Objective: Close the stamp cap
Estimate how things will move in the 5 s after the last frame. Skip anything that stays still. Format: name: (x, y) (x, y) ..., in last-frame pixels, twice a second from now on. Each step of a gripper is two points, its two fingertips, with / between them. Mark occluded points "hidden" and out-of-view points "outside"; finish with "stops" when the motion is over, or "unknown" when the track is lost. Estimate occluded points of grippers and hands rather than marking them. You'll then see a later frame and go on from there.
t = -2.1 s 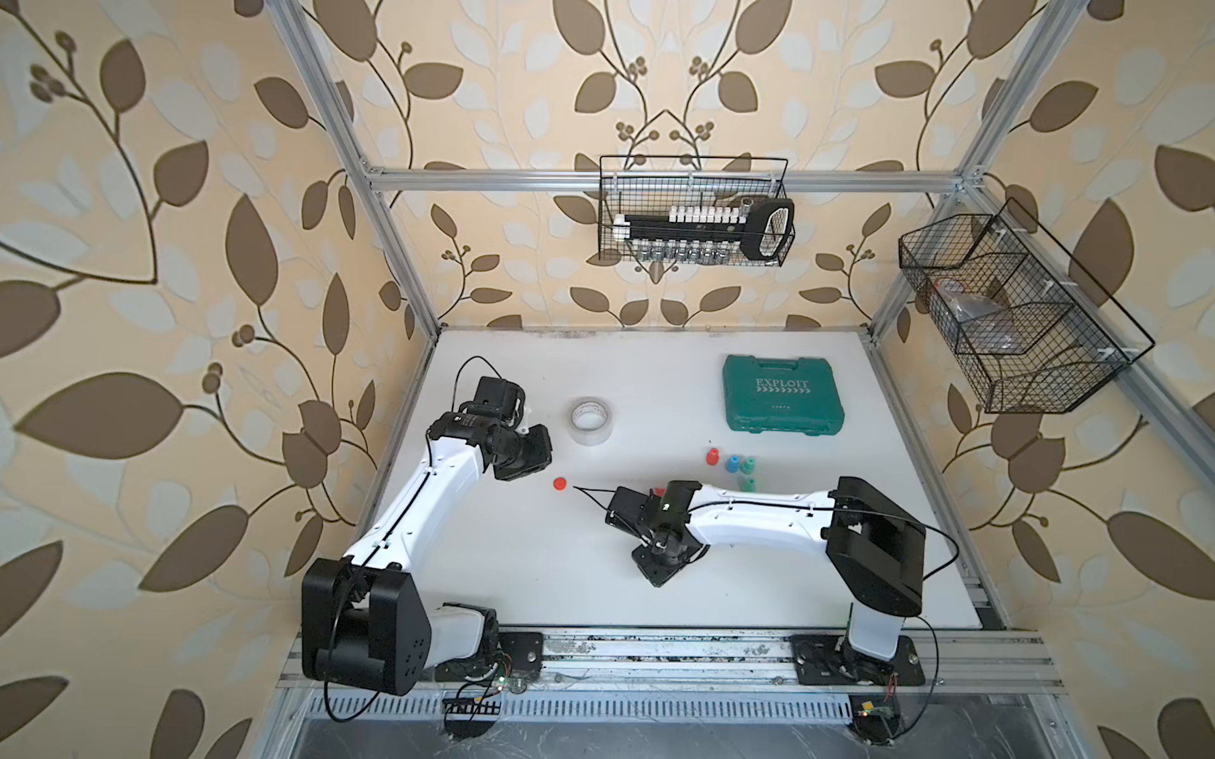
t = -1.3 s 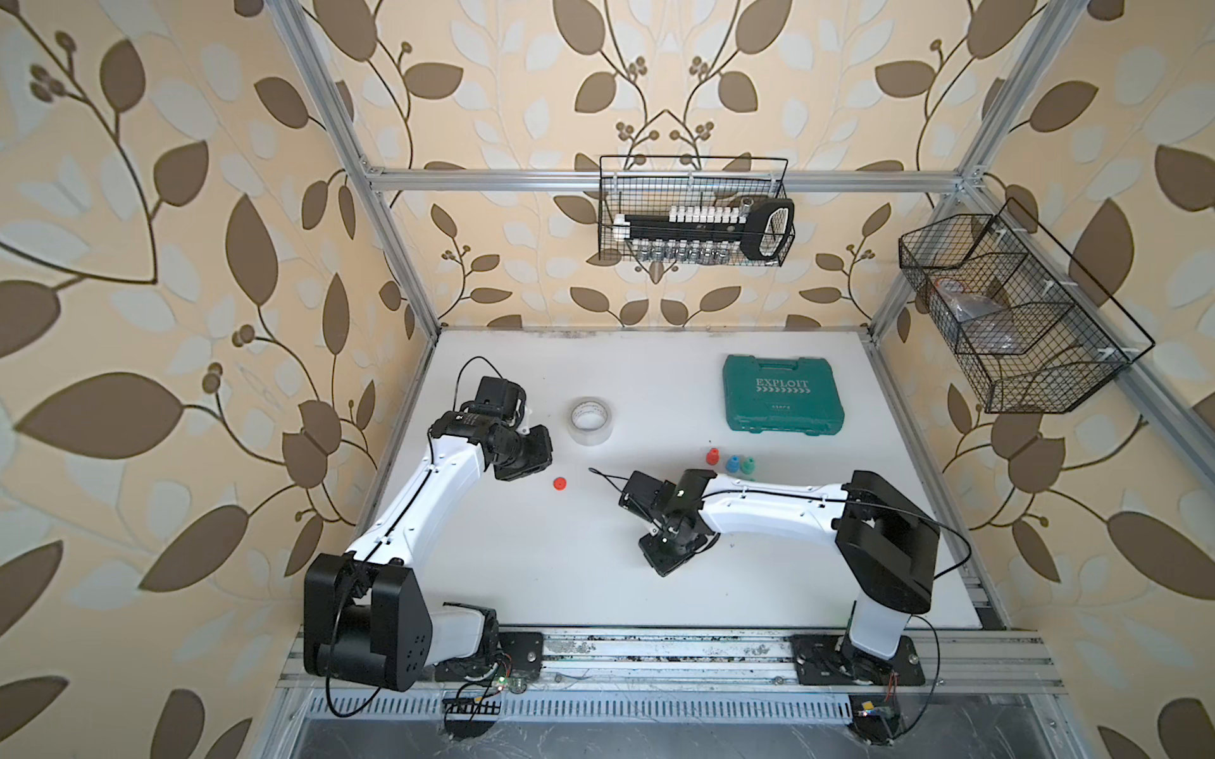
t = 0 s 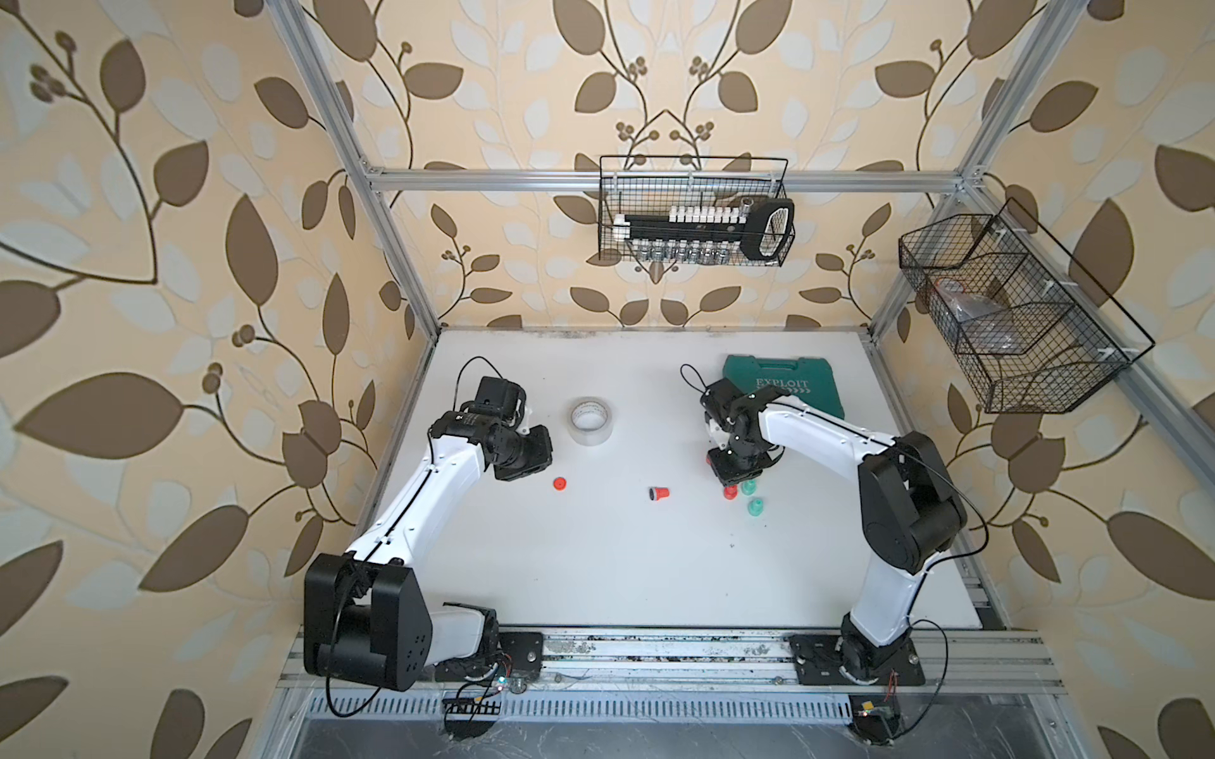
robot's left gripper: (548, 462)/(549, 461) (548, 462)/(550, 461) (548, 461)/(550, 461) (548, 462)/(550, 461) (548, 462)/(550, 461) (548, 462)/(550, 462) (560, 467)/(569, 463) (615, 478)/(632, 470) (629, 482)/(646, 471) (636, 486)/(650, 477) (639, 484)/(649, 478)
robot's right gripper: (727, 482)/(737, 479) (700, 478)/(709, 471) (679, 494)/(680, 481) (668, 494)/(666, 480) (666, 498)/(664, 488) (662, 493)/(662, 490) (661, 480)/(661, 476) (651, 490)/(651, 485) stops

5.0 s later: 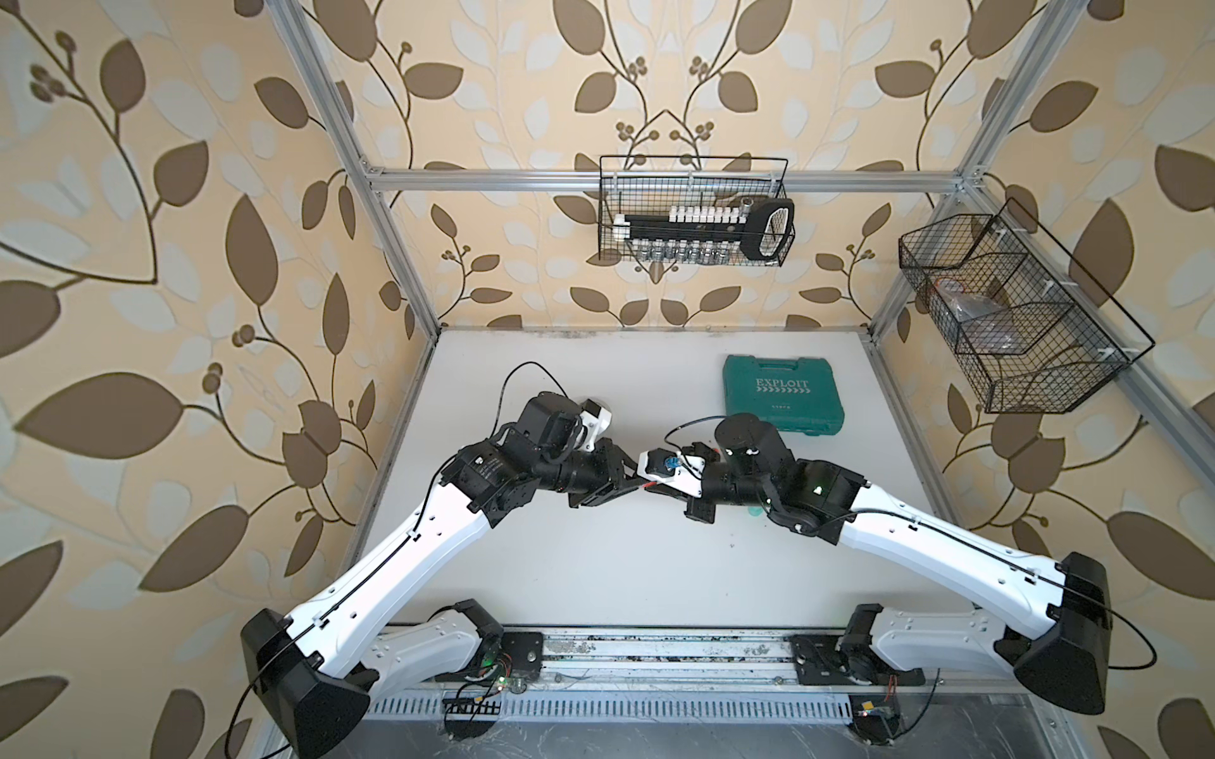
red stamp body: (647, 486) (664, 455) (675, 436) (679, 434) (680, 435) (679, 435) (693, 433) (724, 432) (727, 438) stops
robot's left gripper: (639, 484)/(649, 478) (651, 464)/(658, 458) (664, 436)/(668, 430) (668, 435)/(670, 429) (668, 437)/(670, 431) (668, 436)/(669, 430) (654, 439)/(662, 429) (609, 448)/(627, 444) (566, 470)/(573, 469) (566, 477)/(566, 477) (564, 477)/(564, 477)
robot's right gripper: (648, 484)/(649, 479) (662, 480)/(668, 453) (691, 464)/(698, 431) (678, 446)/(682, 423) (676, 439)/(677, 426) (674, 438)/(676, 427) (678, 438)/(679, 430) (726, 433)/(729, 427) (724, 443)/(727, 438) stops

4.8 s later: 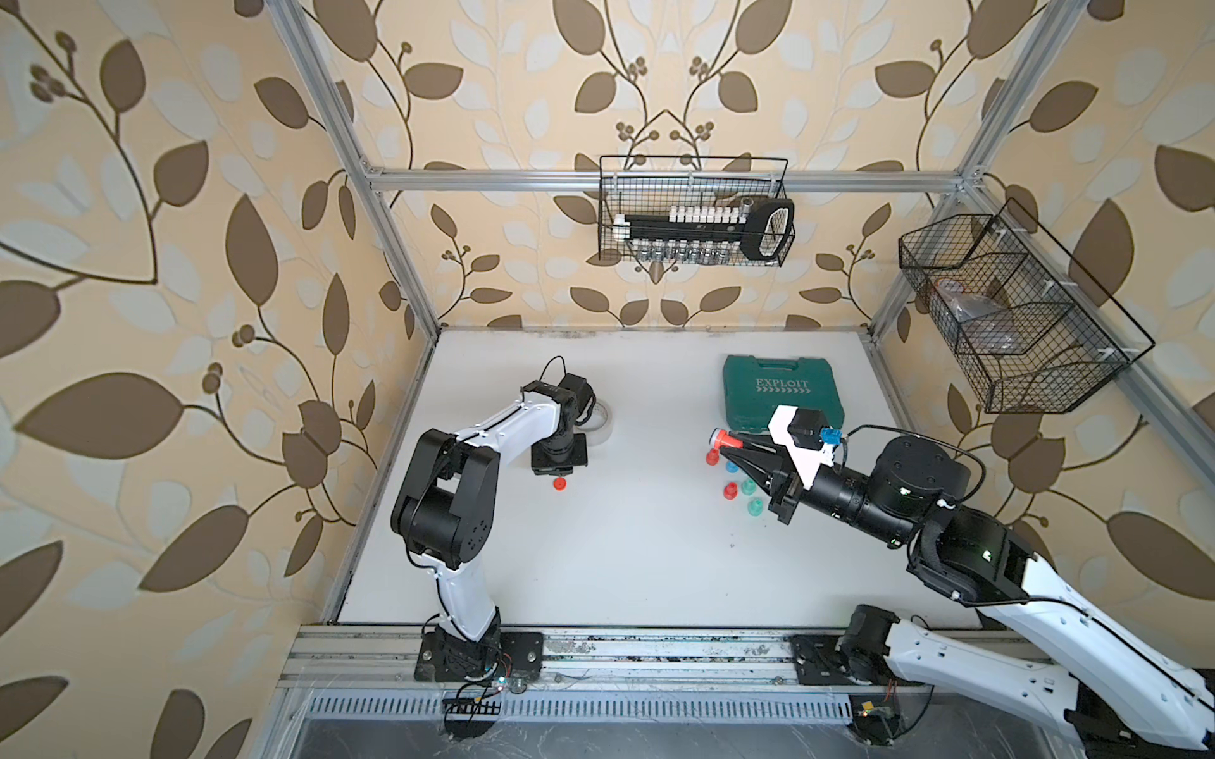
red stamp body: (727, 440) (732, 443) (737, 446) (746, 446) (740, 465) (751, 463) (760, 461) (761, 459) (760, 461) (751, 473) (727, 484)
small red stamp cap: (560, 484) hidden hidden (478, 528) (478, 528) (478, 528) (478, 528) (478, 528) (487, 526) (534, 515) (589, 499)
robot's left gripper: (563, 474)/(563, 474) (563, 481)/(564, 481) (561, 483)/(561, 483) (500, 473)/(504, 471) (458, 506)/(470, 495) (465, 530)/(480, 514) (472, 534)/(486, 520) (474, 536)/(486, 526) (479, 536)/(489, 528) (532, 527)/(542, 521) (595, 485)/(603, 479)
robot's right gripper: (724, 445)/(727, 439) (733, 448)/(736, 443) (733, 448)/(736, 443) (743, 450)/(746, 444) (738, 467)/(741, 462) (755, 465)/(759, 459) (755, 463)/(759, 457) (756, 464)/(759, 458) (758, 464)/(762, 458) (749, 480)/(752, 475) (724, 487)/(727, 483)

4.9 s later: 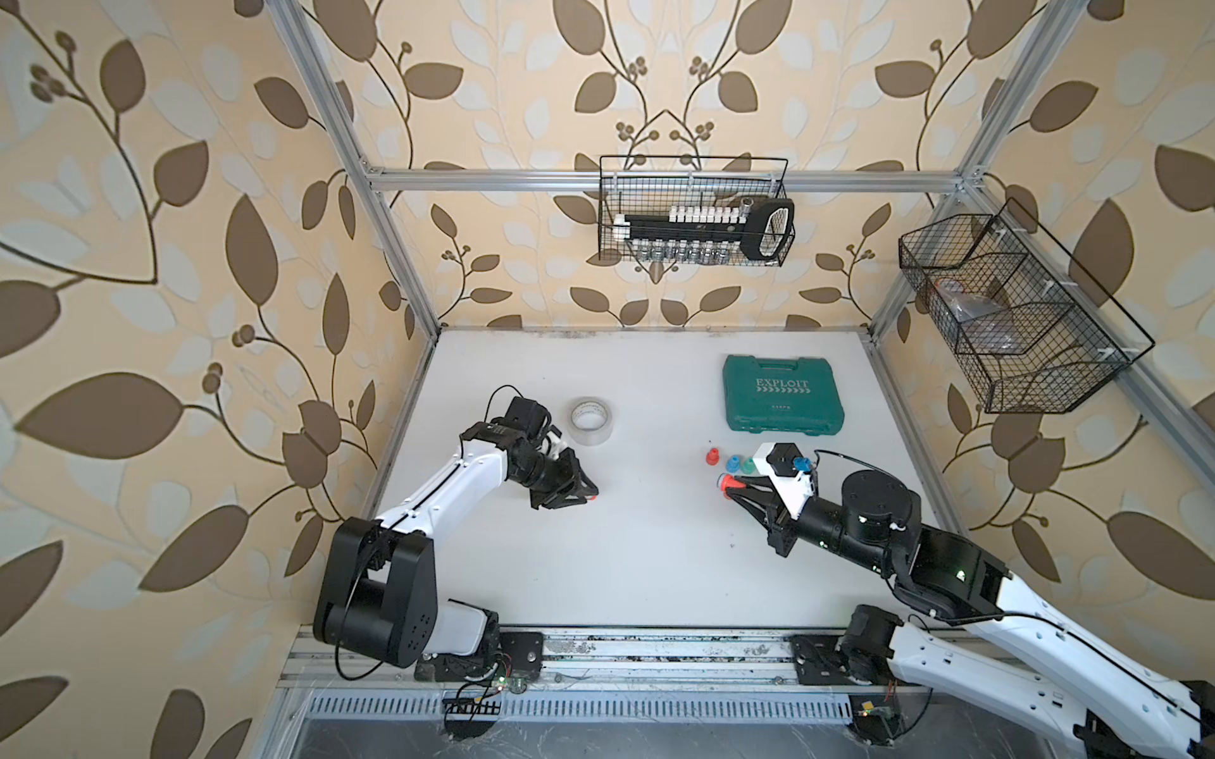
red stamp body: (731, 484) (712, 486) (731, 488) (732, 488) (733, 488) (733, 488) (733, 489) (690, 487) hidden hidden hidden
small red stamp cap: (590, 497) (585, 507) (600, 535) (601, 534) hidden hidden (607, 535) (607, 535) (607, 535) hidden hidden
robot's left gripper: (587, 499)/(595, 493) (581, 508)/(591, 505) (595, 537)/(607, 539) (590, 528)/(608, 529) (589, 536)/(607, 536) (593, 536)/(607, 537) (598, 531)/(614, 532) (577, 503)/(594, 501) (499, 480)/(514, 469) (491, 474)/(505, 461) (493, 474)/(507, 461)
robot's right gripper: (730, 488)/(733, 484) (711, 489)/(714, 486) (730, 492)/(733, 488) (734, 490)/(737, 486) (732, 491)/(735, 488) (732, 492)/(735, 489) (732, 493)/(735, 489) (695, 487)/(698, 484) (621, 508)/(625, 505) (613, 534)/(617, 532) (608, 536)/(612, 534)

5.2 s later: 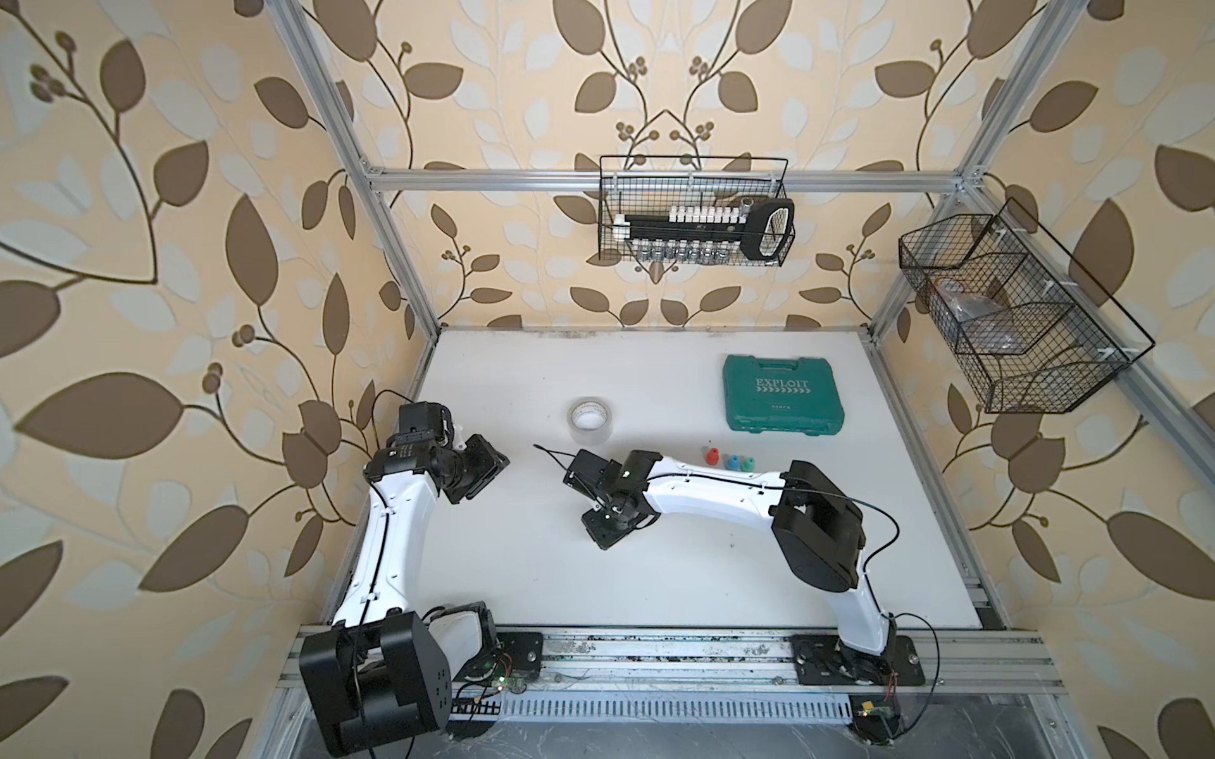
robot's right gripper: (604, 534)/(608, 531) (605, 534)/(608, 531) (604, 530)/(608, 527) (605, 528)/(609, 526) (609, 532)/(613, 530) (615, 536)/(618, 533) (628, 544)/(632, 541) (629, 546)/(632, 543) (628, 546)/(631, 543) (670, 511)/(674, 509) (709, 480)/(713, 479)

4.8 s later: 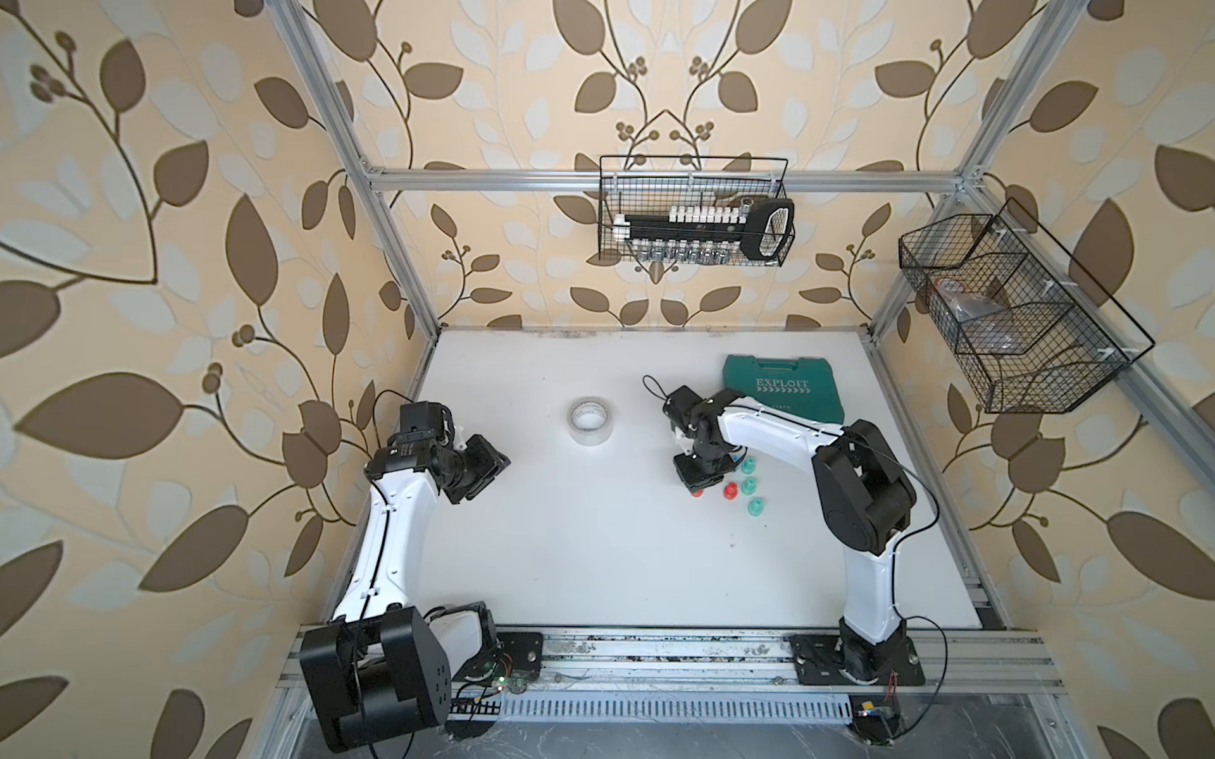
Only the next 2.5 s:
robot's left gripper: (493, 476)/(508, 462) (493, 476)/(508, 462) (488, 484)/(520, 451) (468, 463)/(505, 436) (464, 461)/(505, 442) (499, 457)/(543, 456)
robot's right gripper: (696, 489)/(700, 487) (710, 481)/(719, 478) (724, 441)/(757, 435) (790, 440)/(836, 444) (801, 444)/(846, 450) (785, 433)/(829, 435)

